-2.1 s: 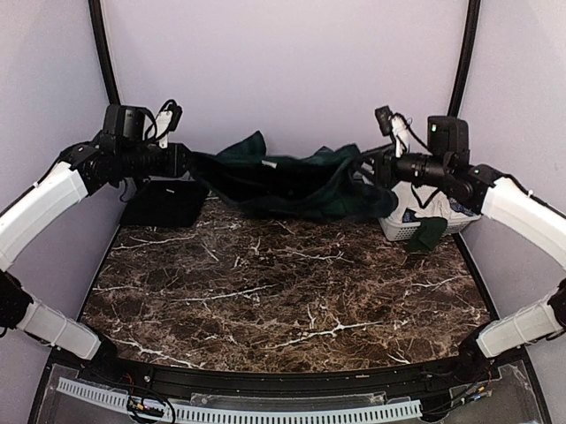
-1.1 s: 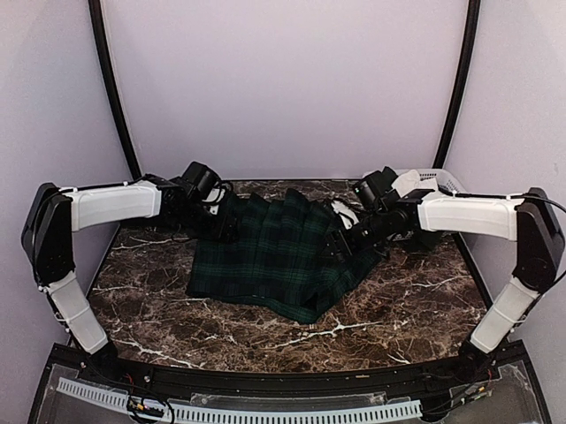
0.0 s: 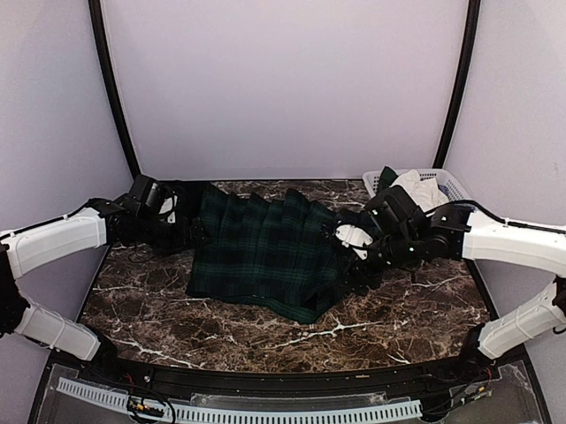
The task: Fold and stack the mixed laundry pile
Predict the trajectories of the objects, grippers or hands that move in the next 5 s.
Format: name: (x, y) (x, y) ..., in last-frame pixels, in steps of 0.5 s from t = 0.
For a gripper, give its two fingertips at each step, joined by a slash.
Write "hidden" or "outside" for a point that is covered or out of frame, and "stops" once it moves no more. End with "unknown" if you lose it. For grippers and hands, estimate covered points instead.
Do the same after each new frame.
dark green plaid skirt: (276, 253) (276, 253) (272, 253) (305, 247) (323, 254) (325, 256) (325, 256) (326, 256) (342, 224) (296, 227) (274, 246)
robot's left gripper: (184, 249)/(213, 240) (186, 251)/(213, 240) (183, 255)/(210, 243) (184, 247)/(209, 236) (234, 280)/(255, 304) (308, 326)/(311, 343) (339, 333)/(340, 356) (338, 327)/(339, 334) (295, 230)/(296, 231) (188, 150)/(189, 151) (180, 142)/(181, 142)
robot's right gripper: (333, 286)/(344, 261) (327, 306)/(330, 279) (316, 299)/(315, 294) (337, 211)/(338, 210) (354, 178)/(354, 177) (355, 180)/(356, 179) (355, 180)/(356, 179) (356, 182)/(357, 182) (366, 149)/(367, 148) (410, 99)/(410, 99) (359, 134)/(360, 134)

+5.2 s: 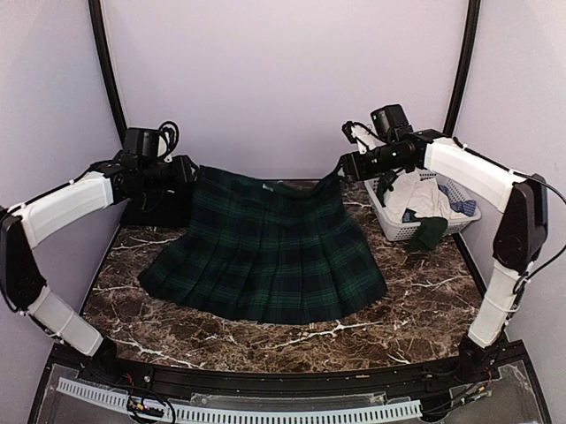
dark green plaid skirt: (265, 254) (267, 252) (267, 252) (269, 266) (268, 278) (267, 279) (267, 279) (267, 279) (277, 289) stops
robot's left gripper: (185, 174)/(199, 170) (195, 185)/(215, 180) (221, 237)/(240, 236) (209, 267)/(228, 265) (210, 226)/(233, 226) (240, 187)/(265, 193) (237, 192)/(262, 201) (233, 204)/(238, 205) (223, 184)/(239, 188) (227, 199)/(249, 203) (221, 200)/(245, 204)
robot's right gripper: (334, 174)/(353, 170) (328, 177)/(346, 174) (317, 233)/(328, 230) (319, 275)/(329, 272) (306, 239)/(318, 233) (316, 210)/(329, 207) (315, 218)/(328, 213) (330, 235)/(331, 234) (340, 233)/(353, 229) (314, 218)/(326, 215) (313, 257)/(317, 256)

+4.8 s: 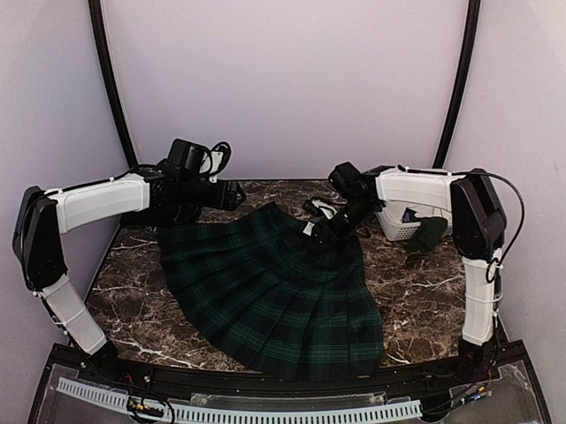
dark green plaid skirt: (279, 291) (279, 291) (289, 274) (288, 281) (283, 288) (277, 282) (277, 283) (276, 284) (265, 275) stops
robot's left gripper: (222, 195)/(246, 198) (218, 199)/(242, 203) (214, 194)/(239, 198) (224, 224)/(249, 230) (213, 242)/(236, 246) (224, 216)/(245, 220) (241, 212)/(263, 218) (240, 244)/(262, 249) (266, 225)/(286, 230) (246, 189)/(269, 194) (227, 279)/(249, 287)
robot's right gripper: (309, 253)/(322, 249) (312, 254)/(312, 254) (330, 225)/(330, 225) (332, 242)/(334, 242) (322, 267)/(339, 257) (335, 244)/(351, 237) (344, 265)/(354, 262) (341, 282)/(352, 279) (321, 316)/(334, 312) (307, 269)/(320, 261) (327, 298)/(336, 292)

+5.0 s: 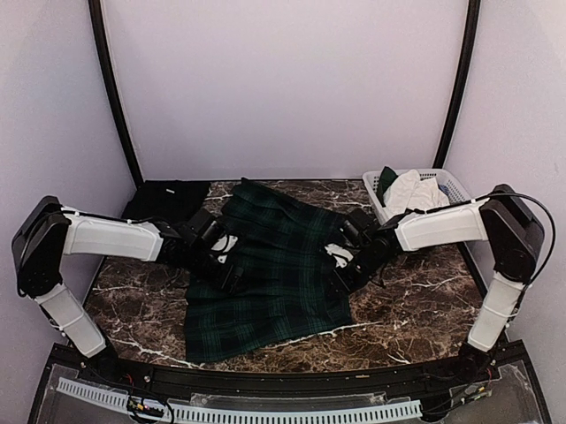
robot's left gripper: (225, 281)/(247, 288) (219, 274)/(242, 280) (215, 269)/(238, 276) (228, 302)/(249, 317) (238, 341)/(252, 363) (245, 347)/(259, 367) (226, 340)/(226, 340) (212, 320)/(212, 320) (210, 310)/(210, 310) (209, 298)/(209, 299) (205, 249)/(206, 250)
robot's right gripper: (327, 298)/(337, 293) (329, 294)/(342, 291) (337, 295)/(337, 295) (339, 313)/(343, 312) (335, 291)/(348, 284) (317, 313)/(329, 304) (311, 340)/(324, 325) (302, 343)/(312, 322) (307, 340)/(315, 323) (309, 330)/(310, 329) (304, 310)/(304, 310)

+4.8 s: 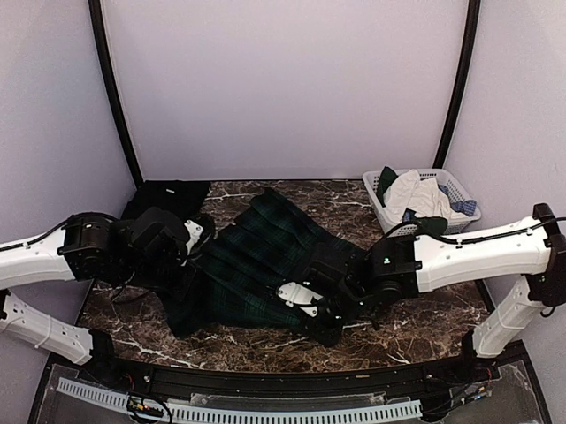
dark green plaid skirt: (260, 270) (266, 255) (283, 248) (280, 245) (280, 245) (279, 246) (273, 264) (272, 268) stops
robot's left gripper: (201, 275)/(201, 276) (230, 208)/(231, 209) (285, 185)/(286, 186) (263, 190)/(280, 201) (232, 225)/(256, 234) (225, 250)/(248, 258) (206, 224)/(231, 228) (210, 219)/(234, 222) (213, 226)/(237, 230) (217, 246)/(241, 249) (226, 243)/(247, 244)
robot's right gripper: (302, 330)/(303, 329) (315, 273)/(316, 273) (341, 250)/(341, 250) (335, 253)/(339, 251) (335, 250)/(346, 245) (337, 256)/(342, 254) (320, 298)/(336, 290) (305, 214)/(320, 211) (299, 221)/(310, 219) (288, 235)/(298, 232) (301, 242)/(313, 239)

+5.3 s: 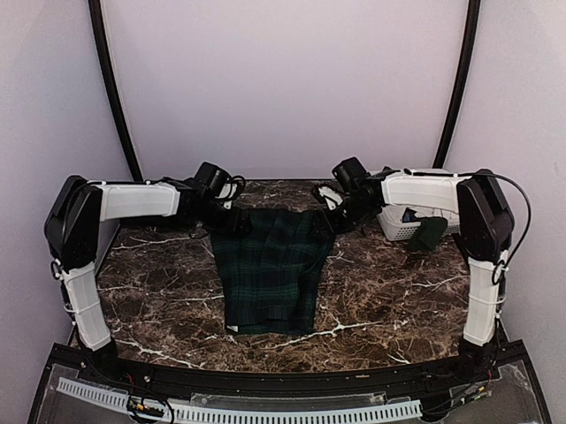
robot's left gripper: (229, 227)/(252, 229) (246, 254)/(266, 256) (246, 285)/(265, 290) (287, 287)/(305, 312) (280, 296)/(293, 316) (290, 297)/(291, 298) (284, 302)/(297, 315) (267, 296)/(283, 320) (278, 287)/(294, 308) (298, 311)/(311, 333) (301, 311)/(313, 337)
robot's right gripper: (308, 237)/(328, 232) (277, 247)/(291, 247) (294, 281)/(308, 282) (320, 291)/(328, 292) (317, 303)/(327, 305) (308, 304)/(316, 305) (307, 306)/(314, 307) (309, 308)/(315, 309) (310, 309)/(313, 310) (310, 311)/(314, 312) (324, 285)/(335, 286)

